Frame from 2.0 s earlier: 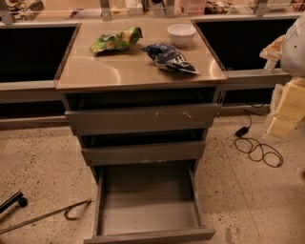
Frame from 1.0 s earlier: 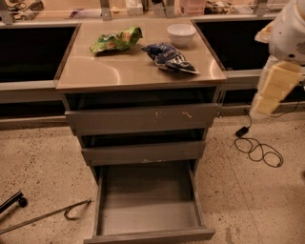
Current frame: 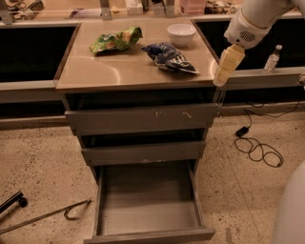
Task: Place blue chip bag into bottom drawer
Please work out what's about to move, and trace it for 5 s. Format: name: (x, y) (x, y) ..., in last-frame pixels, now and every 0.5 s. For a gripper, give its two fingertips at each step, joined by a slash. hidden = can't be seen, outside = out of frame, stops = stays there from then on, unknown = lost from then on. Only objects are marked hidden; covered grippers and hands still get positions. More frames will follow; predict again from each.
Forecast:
blue chip bag: (169, 58) (169, 58) (169, 58) (169, 58) (169, 58) (168, 58) (167, 58) (166, 61) (169, 66) (172, 75) (170, 89)
robot gripper: (218, 84)/(225, 35) (205, 75)/(215, 33) (193, 65)/(205, 30) (187, 68)/(199, 33) (172, 74)/(183, 38) (163, 76)/(172, 42) (159, 73)/(166, 48) (160, 71)/(163, 54) (165, 72)/(167, 57) (168, 78)/(170, 64) (166, 92)/(167, 77)

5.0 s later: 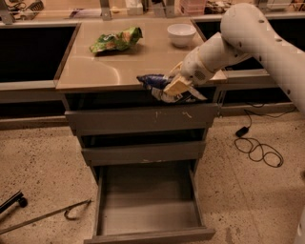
blue chip bag: (170, 89) (168, 102) (169, 111) (166, 128) (163, 162) (161, 166) (156, 179) (153, 196) (151, 205) (147, 204) (138, 199)
robot gripper: (166, 92)/(167, 77) (165, 105)/(165, 90) (166, 113)/(165, 99) (164, 132)/(164, 117) (161, 165)/(163, 151) (159, 170)/(161, 156) (154, 184)/(158, 169) (152, 201)/(155, 187) (150, 209)/(153, 196) (146, 208)/(149, 194) (137, 203)/(140, 190)

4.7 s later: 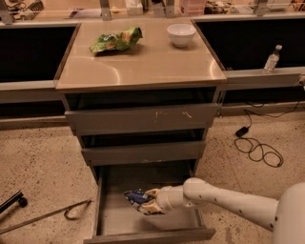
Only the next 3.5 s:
blue chip bag: (143, 202) (136, 197) (134, 199) (136, 203) (137, 204) (137, 207) (135, 211) (133, 213)
robot gripper: (142, 206)/(145, 193) (135, 201)/(137, 189) (132, 202)/(135, 191) (133, 206)/(137, 195) (134, 207)/(138, 196) (134, 209)/(137, 197) (133, 215)/(139, 194) (132, 221)/(141, 191)

